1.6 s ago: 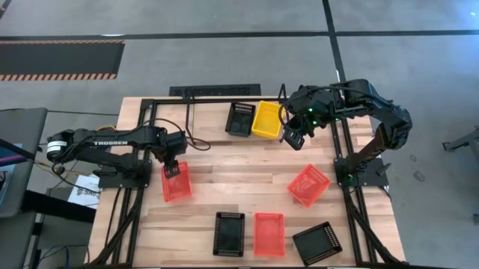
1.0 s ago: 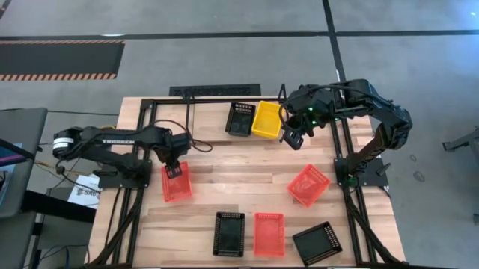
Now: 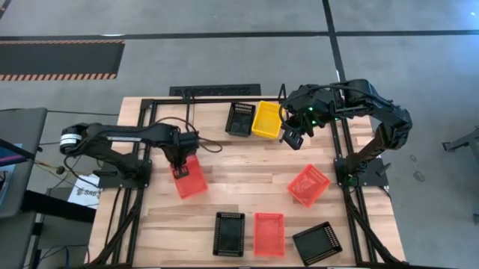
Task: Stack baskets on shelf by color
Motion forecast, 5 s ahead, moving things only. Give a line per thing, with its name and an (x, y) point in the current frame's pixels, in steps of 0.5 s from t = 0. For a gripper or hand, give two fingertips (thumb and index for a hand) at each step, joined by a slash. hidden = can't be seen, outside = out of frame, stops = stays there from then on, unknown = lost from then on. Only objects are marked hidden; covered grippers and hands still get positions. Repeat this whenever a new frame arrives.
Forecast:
red plastic basket: (189, 176) (202, 149) (212, 127) (212, 126) (212, 124) (212, 123) (211, 122) (211, 120) (212, 121) stops
robot's left gripper: (183, 164)/(183, 164) (193, 129)/(193, 129) (210, 114)/(210, 114) (206, 110)/(206, 110) (208, 108)/(208, 108) (208, 112)/(208, 112) (207, 111)/(207, 111) (207, 107)/(207, 109) (208, 109)/(209, 112) (211, 103)/(212, 106) (219, 102)/(219, 105)

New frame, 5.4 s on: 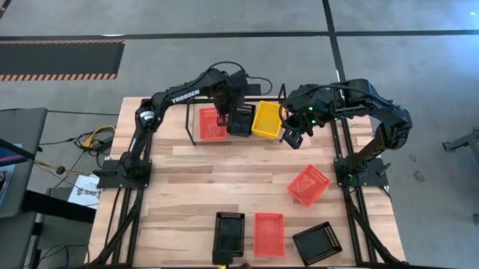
robot's left gripper: (227, 112)/(227, 112) (234, 123)/(234, 123) (237, 131)/(237, 131) (232, 132)/(232, 132) (238, 128)/(238, 128) (240, 122)/(240, 122) (241, 122)/(241, 122) (237, 128)/(237, 128) (237, 133)/(237, 133) (237, 132)/(237, 132) (233, 133)/(233, 133)

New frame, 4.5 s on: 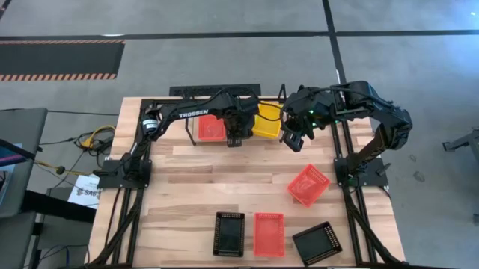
robot's left gripper: (237, 132)/(237, 132) (233, 133)/(233, 133) (229, 133)/(229, 133) (230, 132)/(230, 132) (248, 127)/(248, 127) (259, 124)/(259, 124) (251, 113)/(251, 113) (250, 112)/(250, 112) (210, 104)/(210, 104) (154, 104)/(154, 104) (144, 117)/(144, 117)
robot's right gripper: (280, 130)/(282, 127) (280, 130)/(282, 127) (280, 130)/(282, 127) (280, 130)/(282, 127) (280, 130)/(282, 126) (279, 129)/(280, 126) (281, 117)/(283, 115) (285, 106)/(286, 106) (285, 109)/(286, 108) (264, 130)/(264, 129) (254, 148)/(257, 142)

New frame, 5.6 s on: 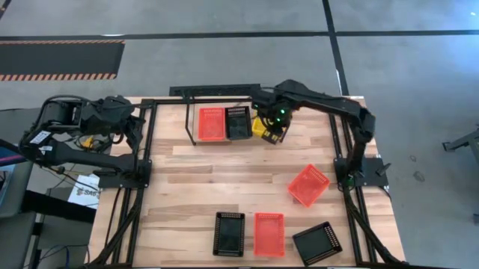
robot's left gripper: (146, 121)/(146, 121) (146, 120)/(146, 120) (146, 120)/(146, 120) (147, 122)/(147, 122) (148, 131)/(148, 131) (148, 131)/(148, 131) (148, 131)/(148, 131) (148, 131)/(148, 131) (148, 130)/(148, 130) (152, 130)/(152, 130) (195, 145)/(195, 145)
robot's right gripper: (274, 136)/(279, 129) (264, 138)/(268, 131) (264, 141)/(267, 134) (267, 141)/(268, 138) (269, 143)/(269, 142) (272, 143)/(272, 143) (268, 138)/(268, 137) (270, 140)/(270, 136) (265, 134)/(265, 126) (251, 135)/(252, 126) (253, 149)/(254, 140)

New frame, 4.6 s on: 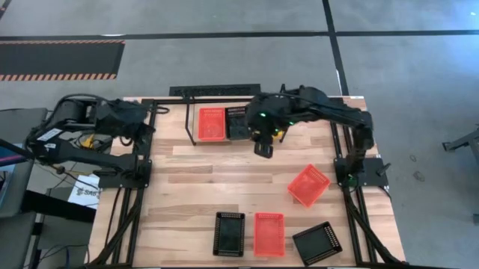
black plastic basket: (229, 234) (229, 234) (229, 234) (229, 234) (229, 234) (229, 235) (231, 239) (234, 244) stops
robot's left gripper: (156, 131)/(156, 131) (201, 152)/(201, 152) (220, 193)/(220, 193) (230, 205)/(230, 205) (229, 201)/(227, 208) (225, 214)/(222, 222) (227, 213)/(225, 220) (225, 219)/(225, 226) (228, 221)/(227, 228) stops
robot's right gripper: (250, 140)/(252, 131) (253, 148)/(254, 139) (273, 132)/(272, 121) (279, 131)/(278, 120) stops

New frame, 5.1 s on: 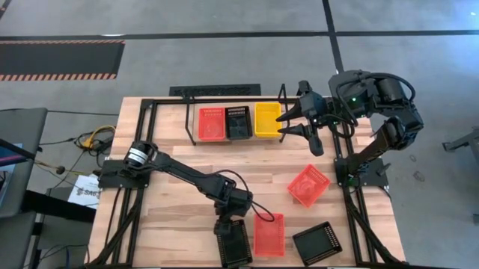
black plastic basket: (234, 244) (234, 244) (226, 226) (237, 174) (228, 126) (228, 110) (234, 112) (236, 116) (236, 121) (238, 124) (237, 126)
human hand: outside outside outside outside outside outside (187, 267)/(184, 262) outside outside outside (204, 267)/(203, 262)
robot's left gripper: (229, 222)/(228, 229) (230, 224)/(230, 226) (229, 206)/(229, 206) (236, 155)/(236, 155) (224, 107)/(224, 107) (224, 91)/(224, 91) (231, 95)/(231, 95) (236, 98)/(236, 98) (232, 103)/(232, 103) (236, 108)/(236, 108) (235, 114)/(235, 114)
robot's right gripper: (278, 133)/(277, 122) (278, 133)/(277, 122) (278, 133)/(277, 122) (282, 131)/(281, 119) (288, 120)/(287, 109) (277, 90)/(278, 82) (282, 77)/(285, 71) (320, 66)/(324, 58) (357, 64)/(361, 56) (362, 64)/(365, 56) (362, 64)/(366, 55)

